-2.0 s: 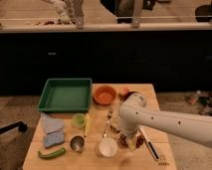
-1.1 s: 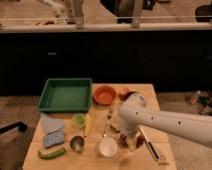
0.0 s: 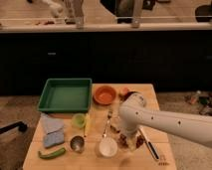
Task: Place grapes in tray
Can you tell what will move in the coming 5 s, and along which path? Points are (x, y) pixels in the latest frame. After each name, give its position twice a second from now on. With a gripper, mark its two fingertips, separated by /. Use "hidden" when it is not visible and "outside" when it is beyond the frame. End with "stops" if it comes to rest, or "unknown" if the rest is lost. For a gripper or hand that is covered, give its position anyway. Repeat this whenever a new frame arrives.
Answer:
bunch of dark red grapes: (131, 141) (131, 141) (131, 141) (131, 142) (130, 143) (131, 144) (132, 142) (131, 138) (126, 130) (121, 124) (113, 119)
robot's right gripper: (131, 149)/(117, 130) (133, 151)/(120, 130) (137, 155)/(127, 133) (135, 156)/(125, 134) (132, 148)/(128, 140) (131, 144)/(130, 142) (132, 142)/(132, 140) (133, 140)/(132, 138) (130, 129)/(129, 128) (123, 122)/(122, 120) (113, 118)/(112, 116)

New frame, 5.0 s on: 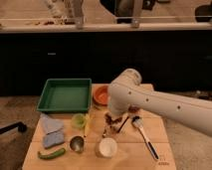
bunch of dark red grapes: (113, 119) (101, 116) (87, 114) (79, 111) (76, 106) (75, 106) (75, 103) (76, 103) stops
robot's right gripper: (113, 118)/(112, 116) (100, 115)/(99, 114) (84, 113)/(83, 112) (75, 110)/(74, 110) (73, 105)/(72, 104) (72, 105)/(71, 104) (72, 102)/(71, 101) (73, 101)/(72, 100) (74, 102)/(73, 101) stops

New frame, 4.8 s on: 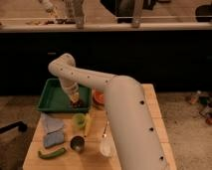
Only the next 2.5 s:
robot's right gripper: (74, 102)/(73, 101) (74, 102)/(73, 101) (74, 102)/(73, 101) (77, 105)/(70, 99) (80, 107)/(67, 96) (80, 107)/(67, 96)

